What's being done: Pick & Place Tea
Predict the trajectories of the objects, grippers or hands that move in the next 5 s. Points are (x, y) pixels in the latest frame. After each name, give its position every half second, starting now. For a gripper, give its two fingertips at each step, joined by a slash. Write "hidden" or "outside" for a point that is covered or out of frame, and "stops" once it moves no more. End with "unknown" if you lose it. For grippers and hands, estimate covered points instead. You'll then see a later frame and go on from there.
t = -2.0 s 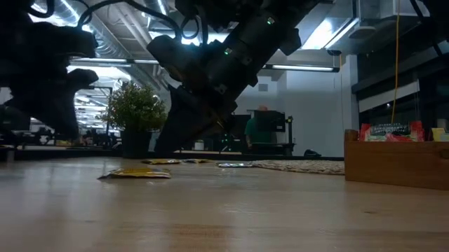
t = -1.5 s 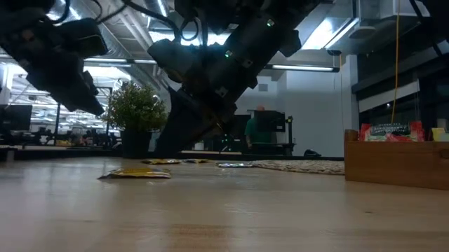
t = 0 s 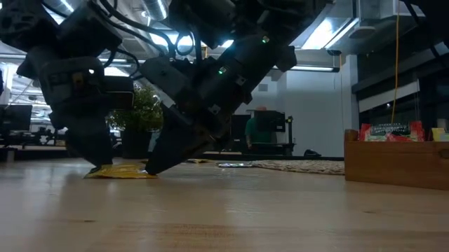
yellow and red tea packet: (122, 172) (122, 171) (125, 143) (128, 108) (132, 73) (130, 59) (130, 51) (133, 40) (135, 28) stops
robot's left gripper: (108, 175)/(108, 164) (107, 173)/(106, 169) (103, 172)/(103, 171) (113, 120)/(113, 120) (115, 72)/(114, 72) (111, 56)/(111, 56) (111, 50)/(111, 50) (116, 34)/(116, 34) (120, 25)/(120, 26) (121, 26)/(121, 27) (120, 18)/(117, 30)
robot's right gripper: (154, 178)/(154, 178) (155, 176)/(155, 176) (145, 176)/(147, 177) (131, 93)/(135, 103) outside/(131, 16) outside/(128, 10) (143, 31)/(145, 46) (145, 31)/(150, 58) (142, 20)/(144, 43) (144, 30)/(144, 31) (146, 35)/(146, 36)

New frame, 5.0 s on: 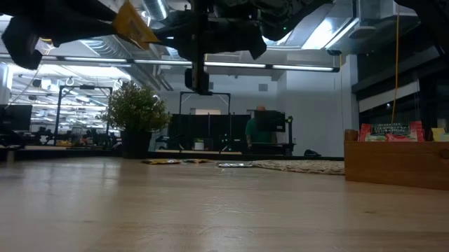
yellow and red tea packet: (134, 27) (173, 47) (221, 50) (224, 40) (212, 27) (210, 31) (205, 42) (204, 44) (209, 48) (275, 45) (411, 39)
robot's left gripper: (120, 18)/(117, 30) (139, 36)/(138, 36) (168, 36)/(166, 26) (184, 30)/(184, 17) (200, 28)/(199, 16) (202, 25)/(202, 22) (196, 30)/(196, 30) (193, 33)/(193, 33) (193, 31)/(193, 30) stops
robot's right gripper: (146, 35)/(146, 36) (171, 56)/(171, 56) (229, 51)/(229, 51) (232, 43)/(232, 43) (218, 28)/(218, 28) (220, 30)/(220, 30) (213, 27)/(218, 32) (205, 18)/(211, 25) (209, 23)/(209, 24) (256, 14)/(256, 14) (394, 17)/(394, 18)

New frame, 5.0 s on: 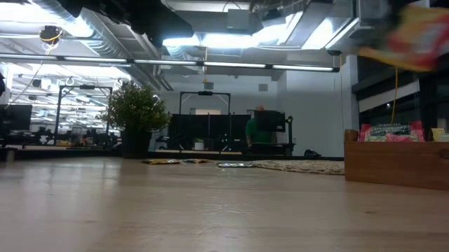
robot's left gripper: (193, 34)/(191, 30) (193, 34)/(191, 30) (193, 34)/(191, 29) (194, 30)/(193, 25) (196, 27)/(195, 22) (196, 27)/(195, 22) (197, 27)/(195, 22) (199, 35)/(198, 30) (203, 68)/(203, 65) (201, 97)/(201, 97) (189, 111)/(189, 111)
robot's right gripper: (394, 17)/(394, 18) outside outside outside outside outside outside outside/(319, 4) (252, 45)/(264, 54) (236, 114)/(237, 114) (231, 150)/(231, 150)

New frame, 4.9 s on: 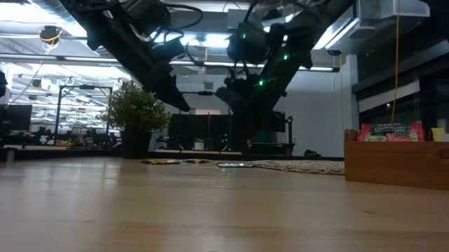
green and yellow tea packet: (236, 165) (233, 165) (194, 172) (189, 173) (189, 173) (196, 167) (201, 169) (203, 169) (210, 165) (239, 89) (347, 73)
robot's left gripper: (189, 111)/(189, 111) (186, 113)/(186, 113) (177, 119)/(177, 119) (158, 113)/(158, 113) (159, 161)/(159, 161) (158, 182)/(158, 182) (177, 172)/(177, 172) (177, 172)/(177, 172) (172, 174)/(171, 175) (163, 141)/(161, 141) (162, 133)/(161, 133)
robot's right gripper: (229, 144)/(230, 144) (232, 166)/(232, 166) (180, 135)/(180, 135) (183, 113)/(183, 113) (221, 149)/(222, 151) (223, 153)/(233, 161) (222, 158)/(238, 173) (222, 168)/(228, 173) (226, 168)/(227, 169) (254, 87)/(254, 88) (359, 32)/(359, 32)

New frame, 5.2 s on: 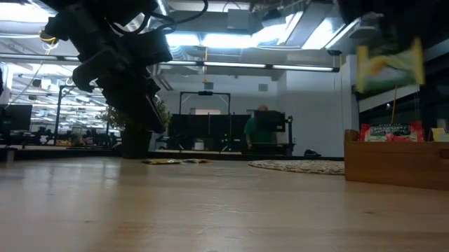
green and yellow tea packet: (390, 67) (448, 107) (448, 130) (448, 134) (448, 146) stops
robot's left gripper: (163, 132)/(162, 133) (166, 130)/(165, 130) (168, 129)/(167, 129) (168, 129)/(167, 129) (168, 129)/(167, 129) (173, 125)/(172, 125) (180, 87)/(180, 87) (192, 115)/(192, 115) (200, 139)/(200, 139) (193, 168)/(193, 168) (189, 178)/(189, 178)
robot's right gripper: (408, 49)/(407, 49) outside outside outside outside outside (304, 38)/(310, 47) (256, 59)/(263, 66) (254, 61)/(260, 71) (256, 58)/(262, 69) (259, 58)/(264, 69)

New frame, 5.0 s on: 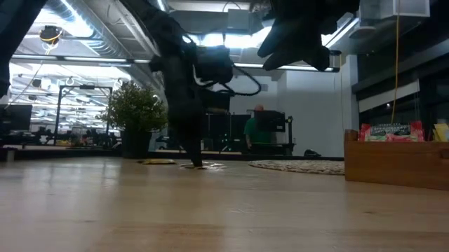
yellow tea packet with dark label: (203, 166) (150, 180) (137, 182) (134, 183) (134, 183) (135, 182) (136, 180) (137, 179) (133, 177) (119, 170) (102, 163)
robot's left gripper: (189, 178)/(189, 178) (131, 185)/(130, 185) (122, 84)/(122, 84) (89, 103)/(89, 103) (76, 140)/(76, 139) (75, 135)/(75, 135) (93, 133)/(92, 132) (97, 171)/(97, 156) (105, 184)/(107, 171) (97, 182)/(97, 182) (77, 134)/(77, 133)
robot's right gripper: (259, 58)/(264, 69) (272, 54)/(275, 68) (252, 25)/(254, 44) (218, 62)/(224, 84) (165, 84)/(171, 94) (156, 156)/(157, 157) (176, 192)/(176, 192) (173, 191)/(173, 191) (168, 186)/(168, 186) (155, 181)/(157, 182) (131, 69)/(140, 89)

